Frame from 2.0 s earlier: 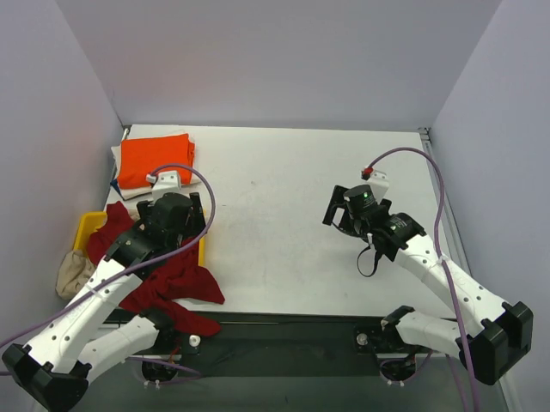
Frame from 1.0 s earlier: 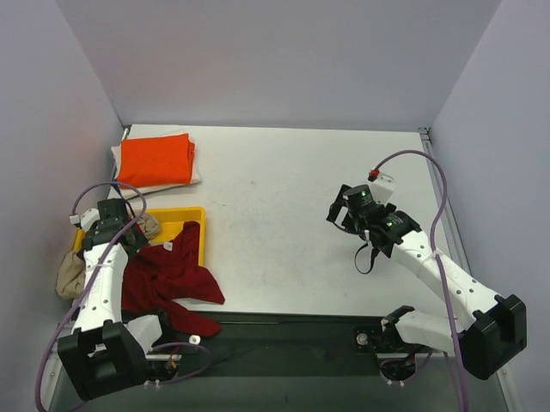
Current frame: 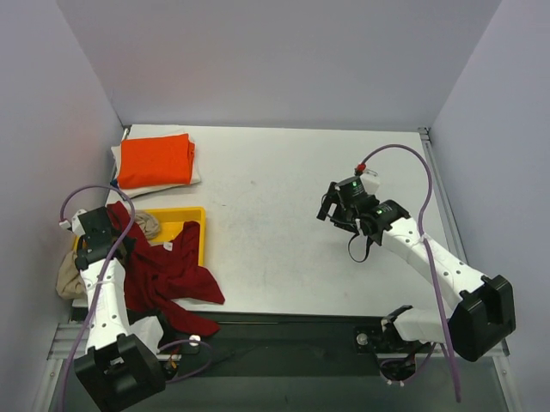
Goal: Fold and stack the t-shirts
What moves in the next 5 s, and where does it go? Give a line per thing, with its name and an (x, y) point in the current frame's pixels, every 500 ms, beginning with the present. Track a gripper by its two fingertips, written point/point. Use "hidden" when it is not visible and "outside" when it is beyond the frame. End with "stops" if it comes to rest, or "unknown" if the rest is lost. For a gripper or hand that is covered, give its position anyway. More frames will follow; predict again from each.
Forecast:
dark red t-shirt: (158, 271) (196, 208) (233, 145) (293, 172) (291, 194) (293, 205) (298, 200) (306, 196) (315, 216) (335, 242) (335, 242)
robot's left gripper: (128, 248)/(128, 248) (155, 175)/(155, 175) (232, 69)/(232, 69) (258, 125)/(267, 121) (239, 214)/(254, 209) (241, 217)/(254, 212) (253, 211)/(253, 211) (249, 172)/(249, 172) (235, 169)/(246, 167) (246, 217)/(261, 217) (269, 243)/(282, 240)
robot's right gripper: (322, 213)/(349, 223) (327, 209)/(353, 220) (348, 198)/(373, 211) (360, 210)/(386, 224) (336, 238)/(360, 250) (315, 235)/(335, 244) (323, 241)/(325, 242) (355, 190)/(358, 191) (392, 173)/(396, 174) (366, 209)/(385, 219) (356, 240)/(375, 250)

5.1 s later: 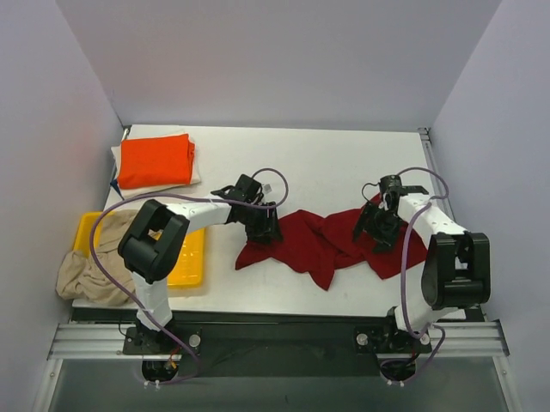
dark red t-shirt: (335, 242) (318, 228) (309, 211) (309, 211) (309, 211) (309, 211) (309, 211) (308, 212) (305, 213) (302, 214) (305, 205)
robot's left gripper: (269, 242)/(282, 239) (257, 202)/(269, 199) (243, 188)/(258, 187) (253, 246)/(268, 249) (258, 243)/(271, 245) (262, 237)/(272, 238) (269, 237)/(269, 237) (262, 236)/(262, 236) (245, 228)/(245, 228) (235, 232)/(235, 232) (233, 231)/(233, 231)
robot's right gripper: (354, 241)/(372, 251) (322, 240)/(340, 248) (305, 215)/(321, 224) (332, 220)/(348, 232) (339, 228)/(355, 240) (343, 237)/(359, 249) (367, 247)/(381, 263) (374, 262)/(386, 273) (376, 261)/(384, 269) (367, 256)/(375, 262) (366, 258)/(368, 259)

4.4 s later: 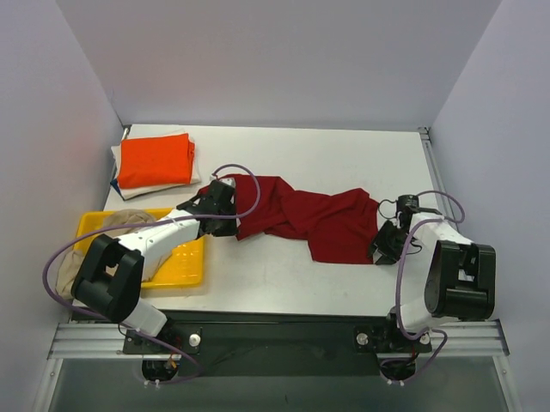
dark red t-shirt: (302, 215) (304, 207) (307, 198) (309, 189) (312, 174) (318, 168) (328, 160) (329, 165) (330, 173) (322, 227) (318, 244)
robot's left gripper: (235, 232)/(235, 232) (233, 231)/(233, 231) (210, 206)/(210, 206) (170, 143)/(170, 143) (127, 96)/(127, 96) (194, 96)/(194, 96) (191, 70)/(191, 70) (119, 50)/(119, 50) (143, 40)/(143, 40) (222, 149)/(235, 144) (248, 174)/(262, 171)
robot's right gripper: (368, 256)/(376, 263) (366, 258)/(368, 259) (395, 220)/(397, 222) (460, 153)/(462, 156) (513, 111)/(515, 114) (495, 93)/(496, 96) (512, 77)/(513, 80) outside outside (418, 117)/(438, 137) (395, 171)/(418, 190)

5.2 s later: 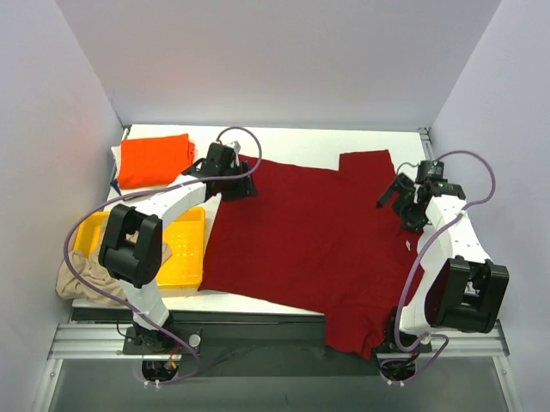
dark red t-shirt: (317, 243) (317, 243) (324, 224) (331, 205) (331, 205) (331, 205) (331, 202) (330, 189) (330, 183) stops
robot's left gripper: (243, 198)/(257, 195) (243, 215)/(257, 211) (251, 200)/(264, 197) (259, 173)/(271, 170) (252, 176)/(266, 173) (246, 206)/(260, 202) (247, 198)/(259, 193) (252, 177)/(264, 172) (246, 171)/(258, 167) (224, 180)/(231, 178) (217, 203)/(226, 201)
robot's right gripper: (379, 207)/(401, 226) (371, 225)/(392, 243) (375, 212)/(394, 228) (378, 184)/(397, 199) (379, 163)/(399, 180) (365, 225)/(386, 241) (363, 226)/(383, 243) (363, 204)/(381, 221) (361, 188)/(378, 205) (362, 183)/(380, 200) (364, 186)/(384, 204)

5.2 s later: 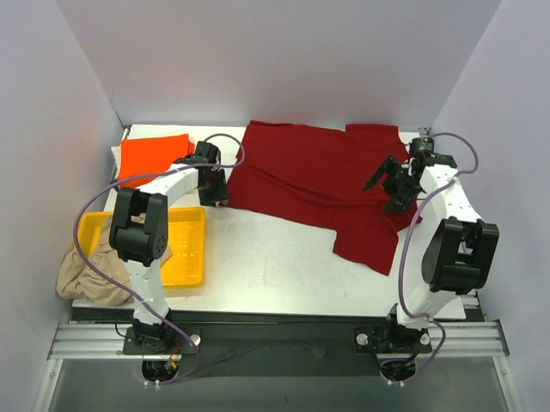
dark red t-shirt: (330, 180) (330, 180) (330, 180) (330, 180) (330, 180) (329, 181) (327, 188) (324, 201) (321, 205) (318, 202) (318, 192)
robot's left gripper: (215, 206)/(226, 204) (217, 205)/(227, 203) (224, 202)/(224, 202) (225, 202)/(225, 202) (225, 204)/(225, 204) (225, 205)/(225, 205) (221, 205)/(221, 205) (210, 229)/(210, 229) (206, 235)/(206, 235) (220, 212)/(220, 212) (218, 192)/(218, 192)
robot's right gripper: (364, 191)/(384, 208) (364, 206)/(384, 223) (371, 244)/(392, 263) (386, 265)/(399, 277) (384, 268)/(393, 275) (384, 269)/(387, 271) (385, 268)/(388, 270) (386, 291)/(388, 293) (390, 285)/(392, 287) (390, 234)/(393, 236) (395, 190)/(397, 192)

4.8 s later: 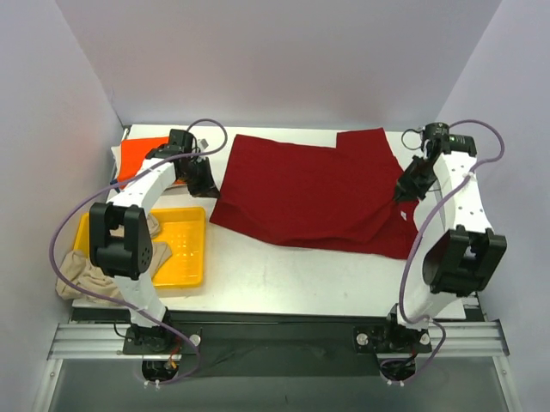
dark red t-shirt: (318, 193) (318, 188) (318, 186) (318, 186) (318, 187) (319, 194) (319, 203) (318, 208) (317, 212) (314, 212) (311, 213)
robot's left gripper: (220, 196)/(220, 196) (220, 187)/(220, 187) (216, 181)/(221, 178) (223, 188)/(234, 183) (240, 205)/(251, 201) (241, 207)/(251, 203) (235, 222)/(246, 218) (232, 231)/(245, 229) (233, 225)/(248, 222) (230, 235)/(245, 232) (228, 241)/(243, 238)
robot's right gripper: (395, 200)/(397, 201) (393, 183)/(395, 185) (392, 175)/(394, 177) (386, 187)/(400, 198) (382, 221)/(394, 231) (382, 234)/(394, 244) (380, 258)/(394, 268) (368, 240)/(383, 248) (356, 241)/(368, 247) (355, 235)/(358, 237) (347, 215)/(349, 216)

